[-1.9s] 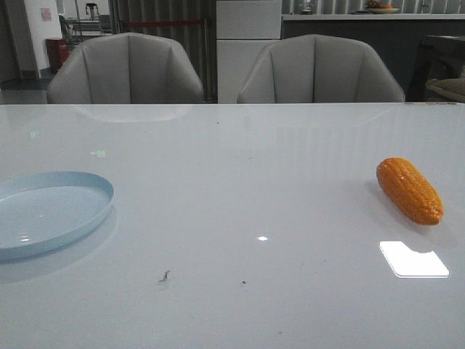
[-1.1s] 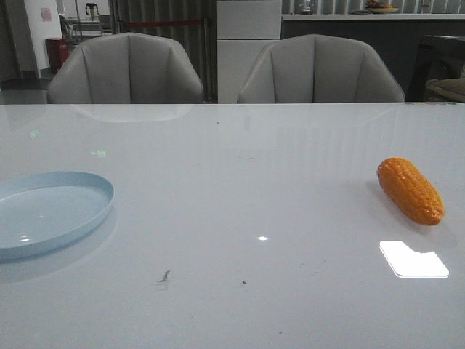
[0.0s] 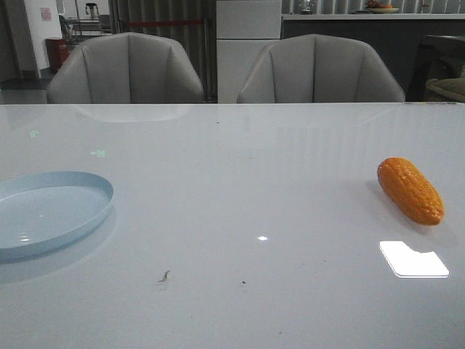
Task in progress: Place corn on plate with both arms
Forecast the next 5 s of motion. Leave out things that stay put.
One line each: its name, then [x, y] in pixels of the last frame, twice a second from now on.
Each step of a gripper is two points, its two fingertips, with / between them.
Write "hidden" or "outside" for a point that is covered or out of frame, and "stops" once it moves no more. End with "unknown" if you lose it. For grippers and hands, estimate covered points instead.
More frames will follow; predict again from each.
light blue plate: [31, 214] [31, 214] [31, 214] [31, 214] [31, 214] [32, 212] [35, 207] [38, 201] [111, 200] [186, 198] [235, 199]
robot's left gripper: outside outside outside outside outside outside outside outside [37, 103]/[46, 101] [157, 154]/[164, 153] [167, 189]/[184, 188]

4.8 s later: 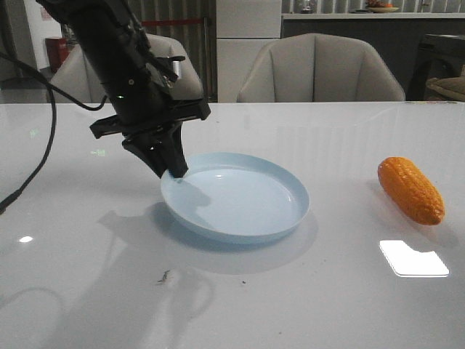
orange corn cob: [411, 190] [411, 190] [411, 190] [411, 190] [411, 190] [411, 190] [411, 190] [416, 191] [420, 190] [353, 144] [273, 109]
robot's left gripper: [173, 181]/[180, 180] [161, 182]/[192, 179] [135, 39]/[154, 40] outside outside outside outside outside stops
robot's right gripper: outside outside outside outside outside outside [421, 111]/outside [409, 184]/[451, 184] [409, 203]/[448, 203] [374, 149]/[406, 143] [251, 123]/[277, 112]

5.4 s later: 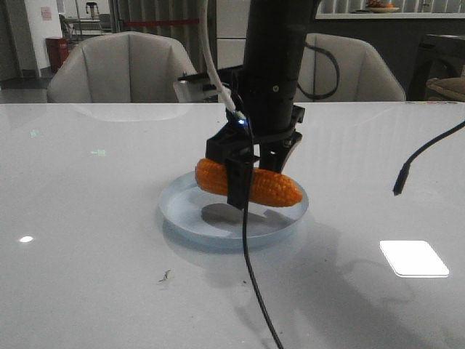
orange corn cob: [247, 183] [244, 193] [243, 198] stops
robot's right gripper: [237, 206]/[261, 191] [233, 212]/[259, 195] [233, 206]/[263, 187] [201, 74]/[238, 65] outside outside outside outside outside outside outside

